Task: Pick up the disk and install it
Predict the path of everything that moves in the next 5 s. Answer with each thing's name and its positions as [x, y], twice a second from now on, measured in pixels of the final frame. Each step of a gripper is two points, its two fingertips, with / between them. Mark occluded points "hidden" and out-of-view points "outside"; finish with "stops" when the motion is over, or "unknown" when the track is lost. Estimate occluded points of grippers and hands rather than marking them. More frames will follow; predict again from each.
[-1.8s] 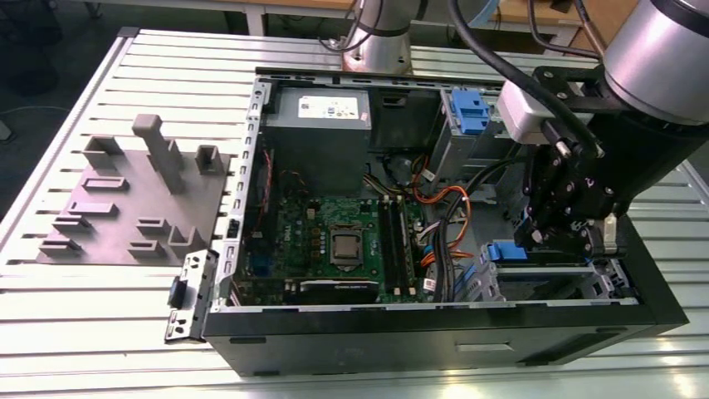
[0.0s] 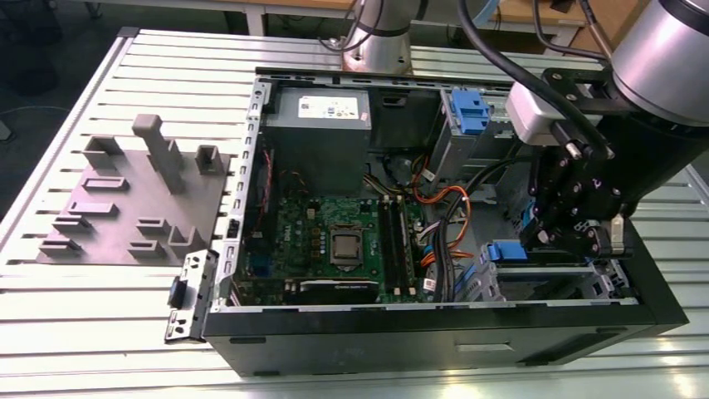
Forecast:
gripper: [530, 243]/[530, 243] [535, 243]/[536, 243] [536, 243]/[536, 243] [536, 243]/[536, 243] [536, 242]/[537, 243] [538, 240]/[538, 241] [541, 240]/[541, 241] [551, 240]/[551, 240] [564, 238]/[564, 239] [575, 237]/[576, 237] [582, 236]/[583, 237]

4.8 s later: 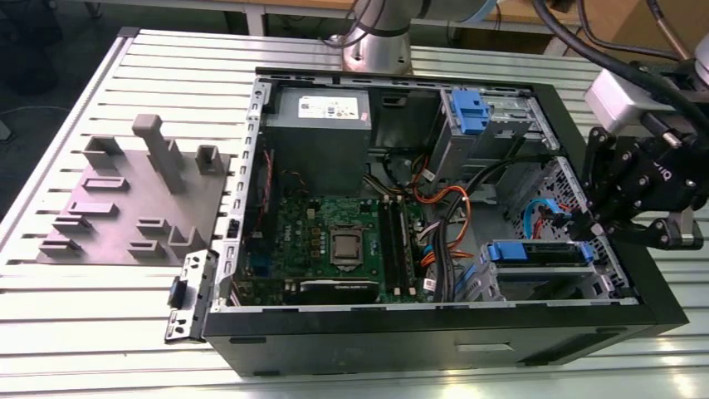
gripper: [580, 236]/[581, 237] [583, 236]/[584, 237] [584, 236]/[584, 236] [584, 232]/[584, 232] [581, 224]/[581, 225] [579, 217]/[580, 217] [576, 208]/[576, 208] [577, 207]/[578, 208] [578, 205]/[581, 211] [580, 204]/[586, 215] [581, 204]/[590, 220]

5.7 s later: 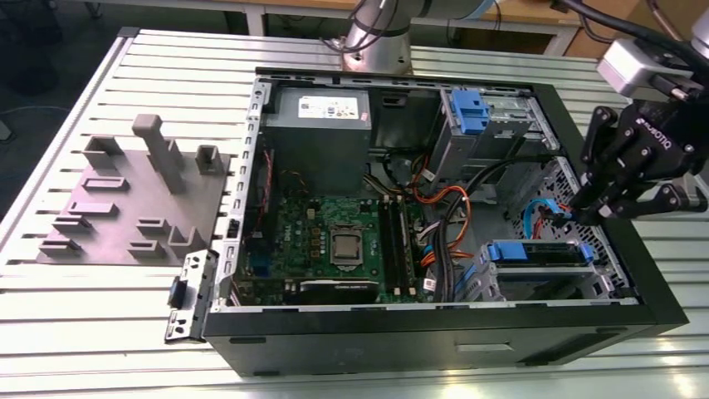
gripper: [579, 207]/[589, 223] [577, 205]/[586, 221] [574, 205]/[583, 220] [575, 208]/[580, 215] [576, 209]/[579, 214] [575, 210]/[577, 215] [571, 211]/[573, 216] [574, 217]/[577, 222] [576, 221]/[579, 226] [575, 223]/[578, 228] [569, 223]/[572, 228]

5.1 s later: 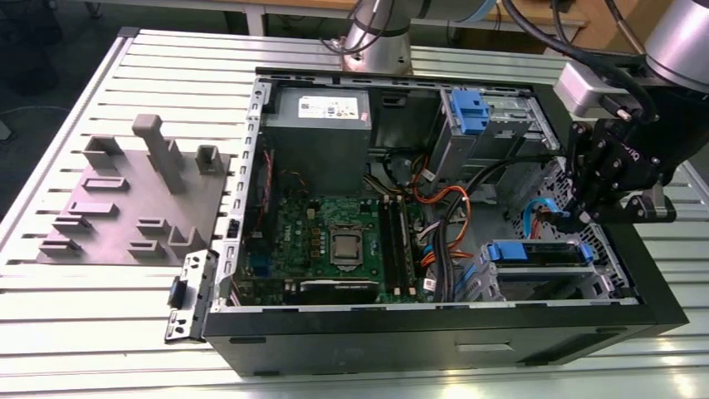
gripper: [569, 224]/[572, 229] [571, 228]/[574, 234] [570, 230]/[573, 236] [571, 231]/[574, 237] [567, 234]/[570, 239] [569, 238]/[572, 243] [566, 239]/[569, 245] stops

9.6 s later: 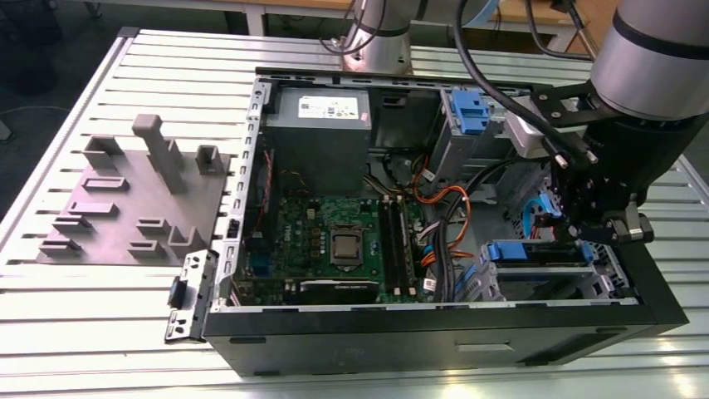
gripper: [565, 238]/[566, 238] [565, 238]/[566, 238] [565, 238]/[566, 238] [566, 237]/[566, 238] [569, 235]/[569, 235] [574, 231]/[574, 231] [581, 224]/[581, 225] [575, 224]/[575, 224] [572, 222]/[573, 222] [569, 219]/[569, 220] [563, 213]/[563, 214]

